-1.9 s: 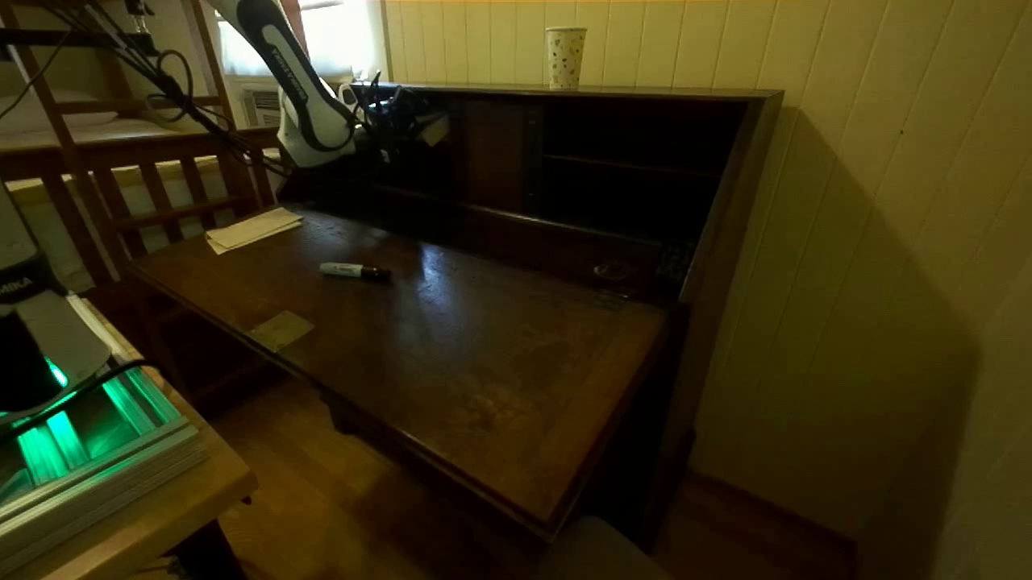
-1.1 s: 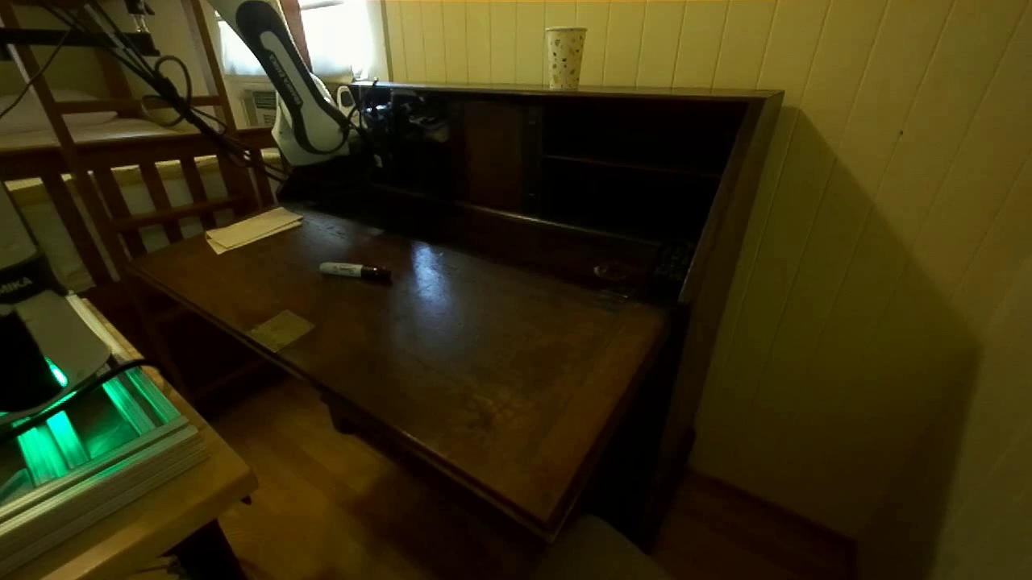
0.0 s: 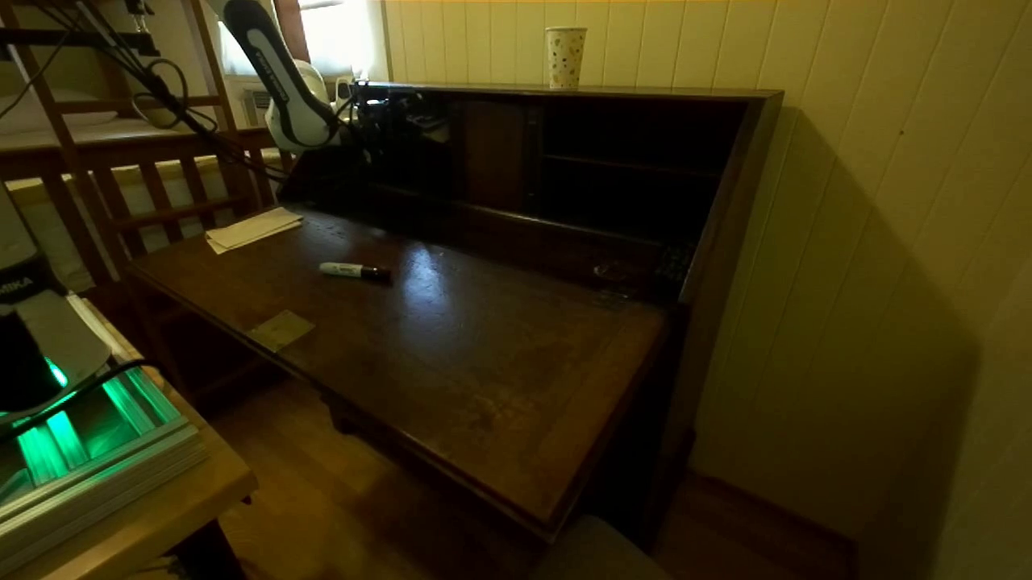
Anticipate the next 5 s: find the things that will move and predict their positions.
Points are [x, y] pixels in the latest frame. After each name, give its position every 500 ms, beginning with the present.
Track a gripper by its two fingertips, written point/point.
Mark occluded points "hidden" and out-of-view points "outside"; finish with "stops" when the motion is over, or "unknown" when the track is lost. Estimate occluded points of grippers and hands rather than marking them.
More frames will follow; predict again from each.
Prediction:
small flat box: [429, 127] [427, 128] [426, 129] [425, 132] [422, 135] [416, 139] [411, 142] [410, 142] [405, 134] stops

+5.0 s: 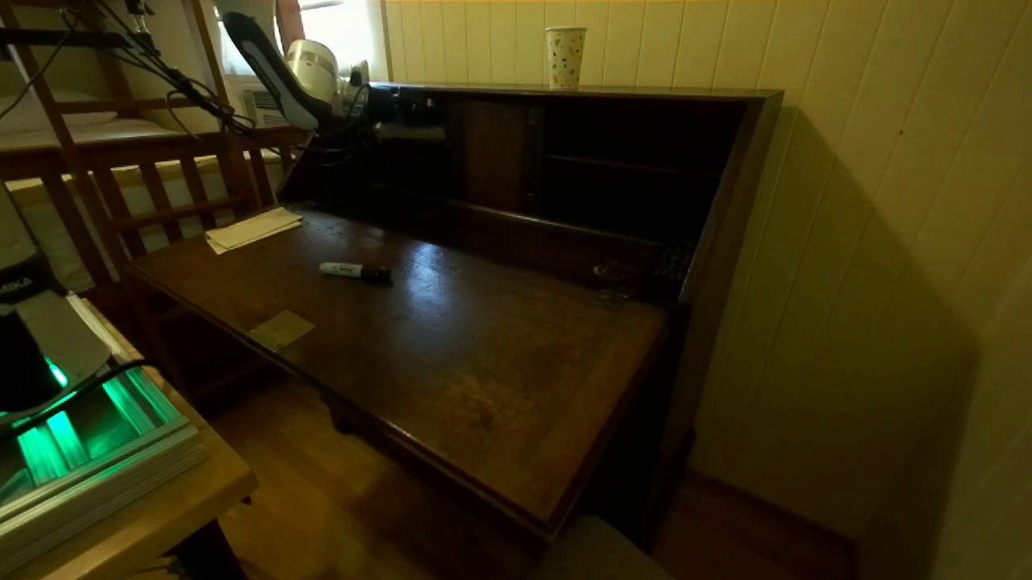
gripper: [444, 108]/[445, 118] [434, 113]/[436, 122] [431, 120]/[434, 125] [419, 132]/[421, 136] [410, 146]/[410, 149] [407, 157]/[400, 160] [408, 167]/[398, 168] [392, 182]/[379, 182] [376, 190]/[362, 191] [362, 203]/[347, 203] [356, 162]/[339, 166]

